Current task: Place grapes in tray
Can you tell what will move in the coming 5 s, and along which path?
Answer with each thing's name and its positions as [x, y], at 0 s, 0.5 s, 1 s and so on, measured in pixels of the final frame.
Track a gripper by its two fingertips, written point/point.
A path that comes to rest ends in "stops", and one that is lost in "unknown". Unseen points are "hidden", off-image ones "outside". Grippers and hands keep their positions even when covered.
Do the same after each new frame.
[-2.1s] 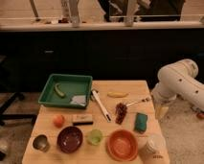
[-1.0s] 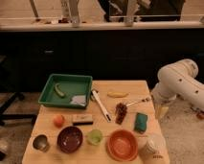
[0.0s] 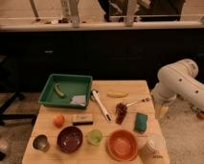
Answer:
robot's right gripper: [157, 118]/[151, 95] [157, 118]/[151, 95] [153, 118]/[137, 99] [149, 119]/[132, 101] [149, 119]/[132, 101] [144, 116]/[125, 102] [140, 114]/[120, 103] [135, 112]/[115, 103] [132, 111]/[112, 105] stops

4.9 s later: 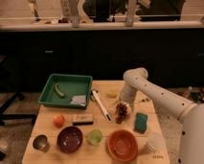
bunch of dark red grapes: [121, 113] [121, 113] [121, 113] [120, 114] [119, 110] [114, 107] [112, 104] [111, 104] [109, 98] [107, 91] [102, 86]
robot's right gripper: [131, 111]/[112, 105] [130, 110]/[112, 106] [125, 109]/[116, 107] [120, 107]/[119, 106] [119, 105]/[118, 104] [114, 101]/[113, 101] [111, 99]/[110, 99] [111, 99]/[110, 98] [110, 93]/[109, 93] [106, 85]/[105, 84] [102, 81]/[101, 80]

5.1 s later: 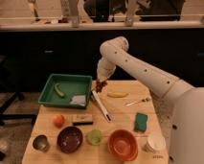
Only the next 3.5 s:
bunch of dark red grapes: [100, 86] [97, 84] [96, 83] [93, 82] [83, 79] [76, 79] [73, 83] [73, 83]
robot's right gripper: [100, 80]/[99, 79] [94, 77]/[93, 76] [94, 77]/[93, 76] [93, 76]/[92, 75] [82, 73]/[82, 72] [75, 72]/[74, 71] [72, 77]/[71, 76] [75, 81]/[68, 73]

